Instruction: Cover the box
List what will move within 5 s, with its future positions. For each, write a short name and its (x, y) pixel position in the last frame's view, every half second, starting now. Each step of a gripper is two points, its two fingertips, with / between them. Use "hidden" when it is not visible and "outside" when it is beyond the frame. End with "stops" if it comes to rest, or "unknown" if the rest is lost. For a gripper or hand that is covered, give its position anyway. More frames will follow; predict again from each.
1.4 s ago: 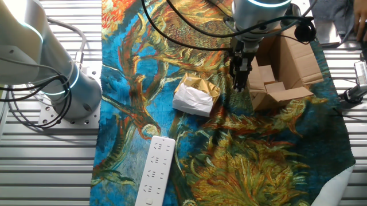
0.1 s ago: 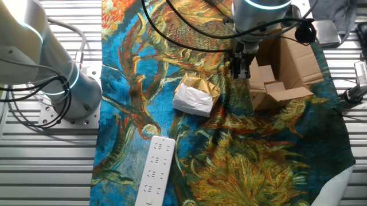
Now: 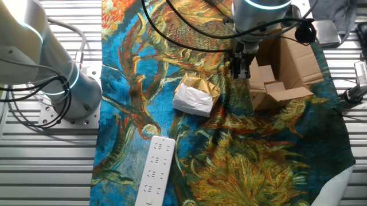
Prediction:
gripper: (233, 73)/(234, 77) (234, 75)/(234, 75) (234, 75)/(234, 75) (233, 75)/(233, 75) (241, 74)/(241, 74) (272, 83)/(272, 83) (285, 94)/(285, 94) (290, 101)/(291, 102) (288, 97)/(295, 107) (284, 87)/(299, 109) (282, 77)/(295, 101)

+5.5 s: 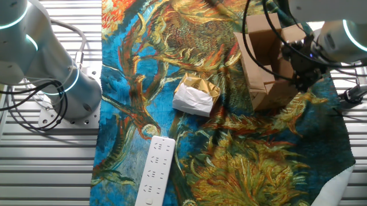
gripper: (281, 60)/(292, 86) (278, 51)/(286, 76) (273, 59)/(282, 83) (271, 61)/(280, 85) (271, 59)/(280, 82) (278, 40)/(286, 64) (274, 31)/(283, 53) (272, 30)/(282, 51) (270, 31)/(284, 51) (271, 30)/(284, 50) (268, 20)/(277, 41)

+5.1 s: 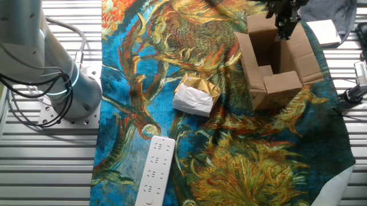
brown cardboard box: (277, 65) (277, 65) (277, 65) (277, 65) (277, 65) (277, 65) (279, 68) (281, 72) (282, 75) stops
gripper: (268, 20)/(277, 40) (272, 18)/(277, 40) (268, 20)/(276, 41) (268, 20)/(278, 41) (267, 14)/(276, 35) (263, 6)/(271, 25) (262, 10)/(273, 25) (263, 23)/(278, 37) (270, 31)/(286, 49) (274, 32)/(286, 53) (275, 37)/(286, 60)

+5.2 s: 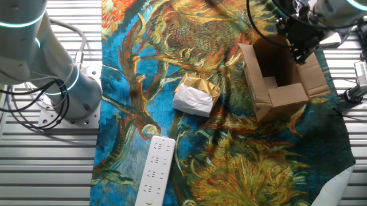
gripper: (276, 38)/(288, 60) (277, 40)/(293, 60) (278, 44)/(295, 63) (278, 48)/(287, 64) (273, 52)/(282, 68) (272, 53)/(280, 69) (271, 50)/(280, 65) (269, 41)/(278, 58) (263, 37)/(271, 54) (261, 22)/(268, 38) (251, 15)/(257, 31)

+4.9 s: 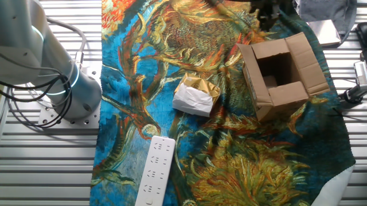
gripper: (253, 15)/(259, 31) (248, 12)/(254, 28) (248, 12)/(254, 28) (247, 15)/(253, 26) (246, 12)/(255, 27) (228, 16)/(237, 31) (214, 28)/(224, 44) (215, 32)/(225, 47) (220, 35)/(231, 49) (232, 33)/(243, 48) (241, 31)/(252, 46)

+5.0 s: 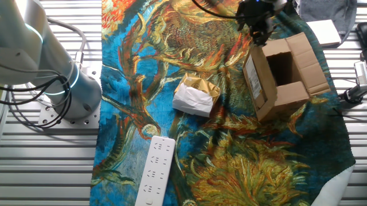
gripper: (242, 31)/(254, 46) (253, 29)/(265, 43) (257, 29)/(268, 43) (259, 28)/(271, 42) (256, 30)/(268, 44) stops

